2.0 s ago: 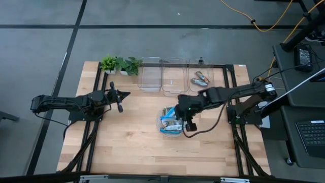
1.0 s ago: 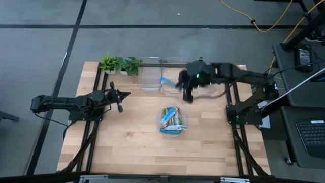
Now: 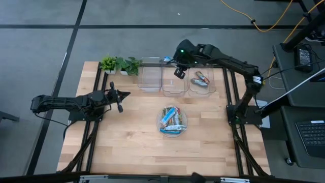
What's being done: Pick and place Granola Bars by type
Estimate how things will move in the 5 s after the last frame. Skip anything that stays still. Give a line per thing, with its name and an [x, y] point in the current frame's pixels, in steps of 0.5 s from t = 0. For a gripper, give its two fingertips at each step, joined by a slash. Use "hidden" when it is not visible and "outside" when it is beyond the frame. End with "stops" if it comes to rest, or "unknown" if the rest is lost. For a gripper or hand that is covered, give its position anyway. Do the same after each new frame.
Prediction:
blue and silver granola bar: [172, 62] [171, 68] [173, 72] [174, 74] [175, 76] stops
robot's right gripper: [178, 66]/[178, 66] [177, 71]/[177, 71] [178, 73]/[178, 73] [177, 75]/[177, 74] [177, 75]/[178, 74] [178, 69]/[179, 67] [180, 74]/[181, 71] [178, 95]/[178, 91] [181, 118]/[180, 114] [184, 131]/[183, 127] [185, 134]/[185, 130]

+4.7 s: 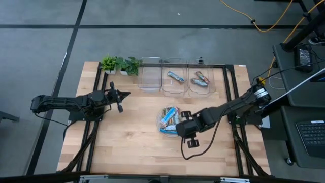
bright blue granola bar: [168, 115] [168, 115] [168, 115] [168, 115] [168, 116] [167, 116] [166, 116] [165, 116] [164, 116] [162, 117] [161, 118]
robot's right gripper: [183, 134]/[183, 131] [184, 132]/[183, 125] [184, 133]/[183, 124] [182, 132]/[181, 122] [177, 120]/[176, 111] [176, 116]/[174, 108] [175, 117]/[174, 111] [174, 114]/[174, 113] [171, 112]/[171, 112] [167, 112]/[167, 111] [167, 112]/[167, 112]

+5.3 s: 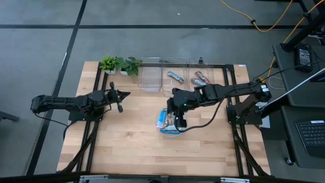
bright blue granola bar: [161, 118] [169, 104] [178, 90] [180, 88] [191, 64] [199, 62] [200, 69] [199, 75] [201, 73] stops
robot's right gripper: [167, 112]/[167, 112] [180, 90]/[180, 90] [186, 85]/[186, 85] [185, 81]/[185, 81] [198, 60]/[198, 60] [208, 54]/[208, 54] [208, 67]/[208, 67] [207, 70]/[207, 70] [207, 69]/[208, 68] [205, 69]/[208, 65] [196, 73]/[199, 70]

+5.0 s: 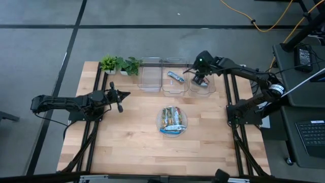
pale blue and white granola bar: [174, 128] [174, 128] [174, 128] [174, 128] [174, 128] [174, 127] [173, 126] [172, 125] [171, 120] [165, 109] [158, 90]
robot's right gripper: [196, 73]/[199, 70] [188, 85]/[189, 80] [185, 110]/[185, 104] [188, 132]/[186, 127] [185, 134]/[184, 126] [184, 132]/[183, 123] [183, 127]/[183, 122] [182, 124]/[182, 124] [181, 118]/[181, 118] [175, 110]/[175, 110] [172, 84]/[172, 84]

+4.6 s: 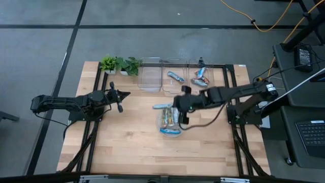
pale blue and white granola bar: [163, 106] [157, 86] [153, 73] [150, 72] [149, 72] [150, 77] [151, 80] stops
robot's right gripper: [174, 106]/[174, 106] [170, 80]/[170, 80] [162, 73]/[162, 73] [156, 70]/[157, 70] [158, 72]/[158, 72] [158, 72]/[158, 72] [161, 71]/[162, 68] [174, 86]/[174, 86] [189, 105]/[189, 105] [202, 108]/[202, 107] [204, 108]/[204, 108]

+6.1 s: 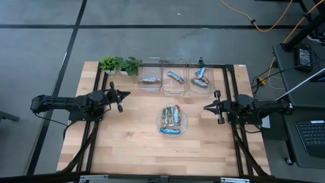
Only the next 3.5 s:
robot's left gripper: [131, 93]/[131, 93] [131, 92]/[131, 92] [132, 91]/[132, 92] [149, 96]/[149, 102] [159, 113]/[157, 123] [165, 125]/[161, 133] [168, 127]/[165, 135] [169, 130]/[167, 134]

